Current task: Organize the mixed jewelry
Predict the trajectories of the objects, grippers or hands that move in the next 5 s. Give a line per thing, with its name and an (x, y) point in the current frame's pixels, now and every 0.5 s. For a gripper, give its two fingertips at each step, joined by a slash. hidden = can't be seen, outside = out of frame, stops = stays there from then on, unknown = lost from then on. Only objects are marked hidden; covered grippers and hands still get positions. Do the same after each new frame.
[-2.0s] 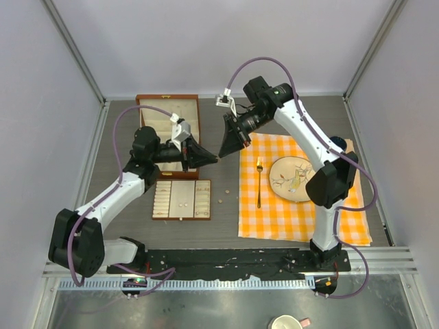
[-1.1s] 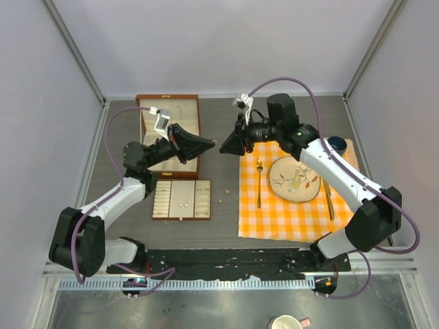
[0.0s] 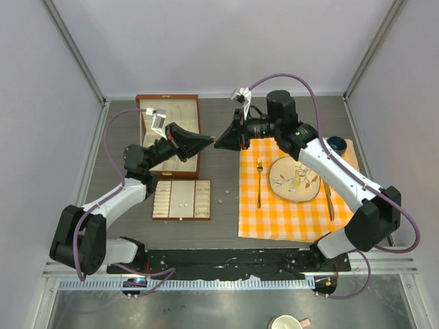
gold ring: (213, 138) (213, 139) (213, 139) (214, 141) (215, 143) (217, 145) (214, 153) (212, 157) stops
robot's left gripper: (212, 138)/(212, 138) (212, 138)/(212, 138) (212, 139)/(212, 139) (212, 139)/(213, 140) (213, 140)/(215, 145) (203, 134)/(205, 140) (197, 116)/(199, 139) (199, 143)/(199, 166) (206, 146)/(206, 164) (209, 149)/(210, 161) (212, 151)/(212, 159)
robot's right gripper: (215, 146)/(215, 143) (214, 145)/(215, 143) (214, 144)/(215, 143) (215, 145)/(215, 145) (216, 145)/(216, 145) (219, 148)/(219, 148) (218, 156)/(218, 156) (213, 160)/(213, 160) stops

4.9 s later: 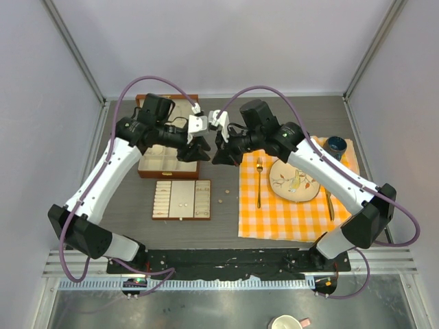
robot's left gripper: (211, 151)/(211, 159) (213, 155)/(213, 161) (212, 153)/(213, 161) (212, 151)/(213, 159) (211, 151)/(212, 157) (212, 152)/(213, 158) (213, 152)/(213, 157) (214, 154)/(214, 156) (214, 155)/(214, 156) (213, 151)/(213, 152) (189, 168)/(189, 168)
robot's right gripper: (213, 162)/(213, 162) (215, 162)/(215, 162) (214, 161)/(214, 161) (214, 159)/(214, 159) (215, 158)/(215, 158) (215, 158)/(215, 158) (215, 159)/(215, 159) (215, 159)/(215, 159) (216, 159)/(216, 158) (217, 163)/(219, 156) (225, 159)/(227, 151)

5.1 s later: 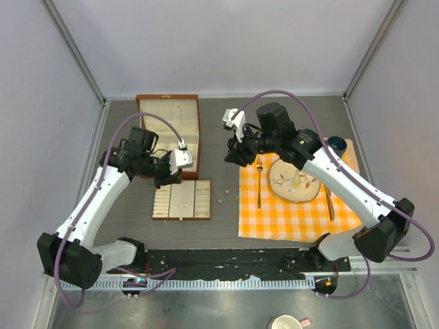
robot's left gripper: (181, 181)/(182, 181) (166, 201)/(166, 201) (163, 198)/(163, 199) (162, 201)/(162, 201) (163, 200)/(163, 201) (163, 201)/(163, 202) (163, 201)/(163, 202) (162, 198)/(163, 205) (162, 197)/(163, 202) (162, 199)/(163, 201) (163, 201)/(163, 201)

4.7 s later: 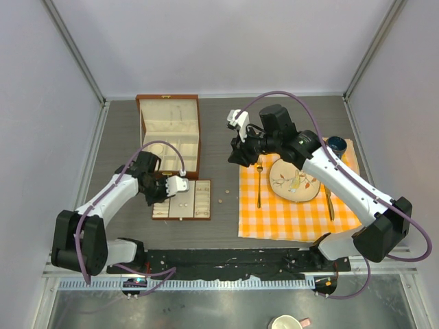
robot's left gripper: (163, 200)/(163, 202) (163, 201)/(163, 201) (163, 202)/(163, 202) (163, 202)/(163, 203) (161, 197)/(162, 203) (165, 186)/(168, 194) (170, 174)/(178, 186) (173, 171)/(181, 184) stops
robot's right gripper: (229, 160)/(232, 154) (229, 159)/(232, 153) (230, 159)/(232, 153) (230, 159)/(232, 153) (230, 159)/(233, 153) (231, 159)/(235, 151) (233, 183)/(237, 175) (228, 196)/(233, 186) (226, 197)/(232, 189) (225, 193)/(231, 187) (226, 193)/(230, 189)

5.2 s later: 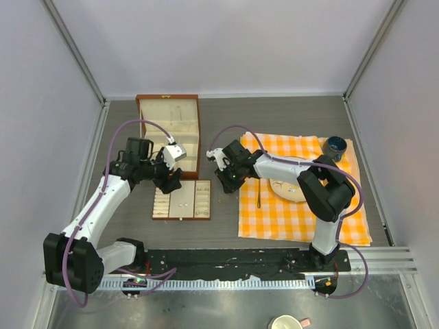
robot's right gripper: (226, 191)/(228, 189) (225, 183)/(227, 181) (231, 189)/(232, 186) (231, 194)/(232, 187) (229, 191)/(230, 183) (234, 188)/(236, 181) (232, 193)/(236, 186) (229, 192)/(234, 185) stops

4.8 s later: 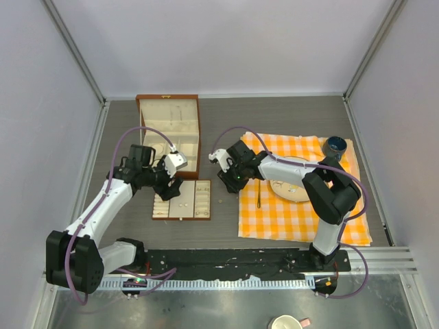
small gold ring: hidden hidden hidden hidden hidden (229, 188) (228, 188) (225, 182) (216, 167) (216, 152) (218, 128)
robot's left gripper: (172, 180)/(180, 193) (172, 181)/(180, 194) (172, 181)/(180, 194) (172, 181)/(179, 194) (172, 182)/(179, 195) (172, 182)/(179, 195) (172, 182)/(179, 195) (178, 180)/(185, 192) (189, 170)/(197, 181) (199, 151)/(208, 161) (201, 130)/(214, 141)
robot's right gripper: (229, 191)/(232, 186) (227, 188)/(230, 183) (228, 188)/(230, 184) (228, 188)/(231, 184) (229, 188)/(231, 185) (228, 186)/(229, 185) (229, 185)/(229, 185) (225, 180)/(225, 180) (218, 164)/(219, 164) (216, 150)/(216, 150) (220, 124)/(220, 124)

